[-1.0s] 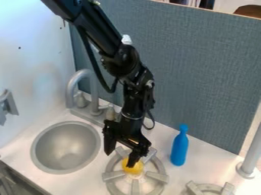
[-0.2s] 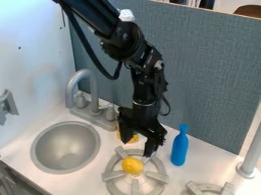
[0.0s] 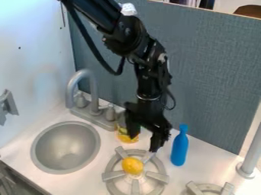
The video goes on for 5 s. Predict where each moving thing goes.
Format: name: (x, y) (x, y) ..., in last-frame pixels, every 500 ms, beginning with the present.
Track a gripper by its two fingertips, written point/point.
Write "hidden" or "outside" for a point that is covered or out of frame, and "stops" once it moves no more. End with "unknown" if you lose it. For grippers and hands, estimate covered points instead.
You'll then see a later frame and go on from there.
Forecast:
blue plastic bottle: (180, 147) (180, 147) (180, 147) (180, 147) (180, 147) (180, 148) (179, 144) (174, 154) (159, 182) (156, 193) (155, 193)
black robot gripper: (133, 138)/(153, 151) (145, 127)/(165, 140) (160, 126)/(179, 139) (171, 131)/(191, 146) (174, 134)/(190, 147) (176, 137)/(186, 144) (172, 133)/(181, 139) (165, 144)/(174, 151) (152, 174)/(160, 182) (151, 188)/(158, 193) (148, 186)/(158, 193)

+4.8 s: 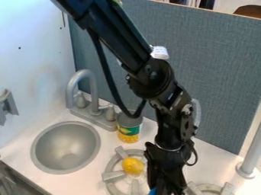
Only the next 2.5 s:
black robot gripper: (152, 188)/(158, 193) (144, 179)/(159, 191) (145, 156)/(165, 171) (138, 139)/(159, 154) (124, 126)/(145, 137) (113, 116)/(133, 124)

